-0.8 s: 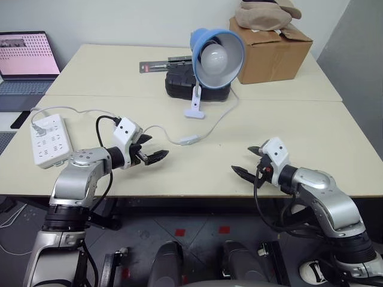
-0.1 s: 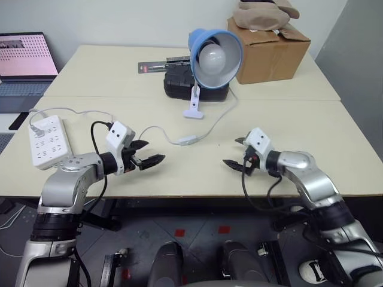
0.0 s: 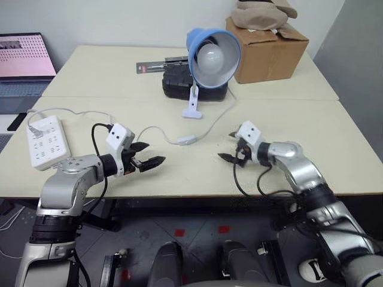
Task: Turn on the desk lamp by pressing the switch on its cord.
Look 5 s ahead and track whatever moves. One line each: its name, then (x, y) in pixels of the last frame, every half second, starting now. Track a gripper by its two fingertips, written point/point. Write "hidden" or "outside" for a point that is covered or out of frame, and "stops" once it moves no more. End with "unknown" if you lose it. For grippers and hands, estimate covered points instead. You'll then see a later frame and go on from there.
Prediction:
white inline cord switch: (188, 141) (188, 141) (188, 141) (190, 139) (197, 138) (204, 148) (205, 151) (205, 148) (206, 147) stops
left gripper: (166, 157)/(150, 145) (161, 161)/(144, 149) (157, 165)/(139, 153) (155, 165)/(136, 152) (164, 158)/(146, 146) (193, 147)/(181, 142) (205, 144)/(196, 142) (210, 145)/(203, 143) (211, 143)/(205, 143) (211, 141)/(206, 142) (210, 138)/(203, 137)
right gripper: (217, 154)/(229, 135) (207, 152)/(216, 136) (196, 149)/(203, 137) (192, 146)/(197, 138) (200, 146)/(204, 142) (205, 159)/(209, 156) (205, 164)/(209, 161) (205, 161)/(209, 158) (206, 160)/(210, 157) stops

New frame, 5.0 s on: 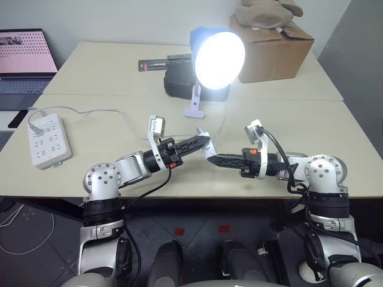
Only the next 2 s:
white inline cord switch: (207, 145) (212, 128) (211, 127) (202, 147) (196, 160)
left gripper: (210, 138)/(203, 137) (189, 139)/(176, 134) (178, 139)/(161, 131) (175, 138)/(156, 130) (165, 138)/(144, 130)
right gripper: (207, 159)/(211, 156) (211, 140)/(216, 137) (216, 136)/(225, 128) (230, 154)/(246, 140) (245, 163)/(266, 152)

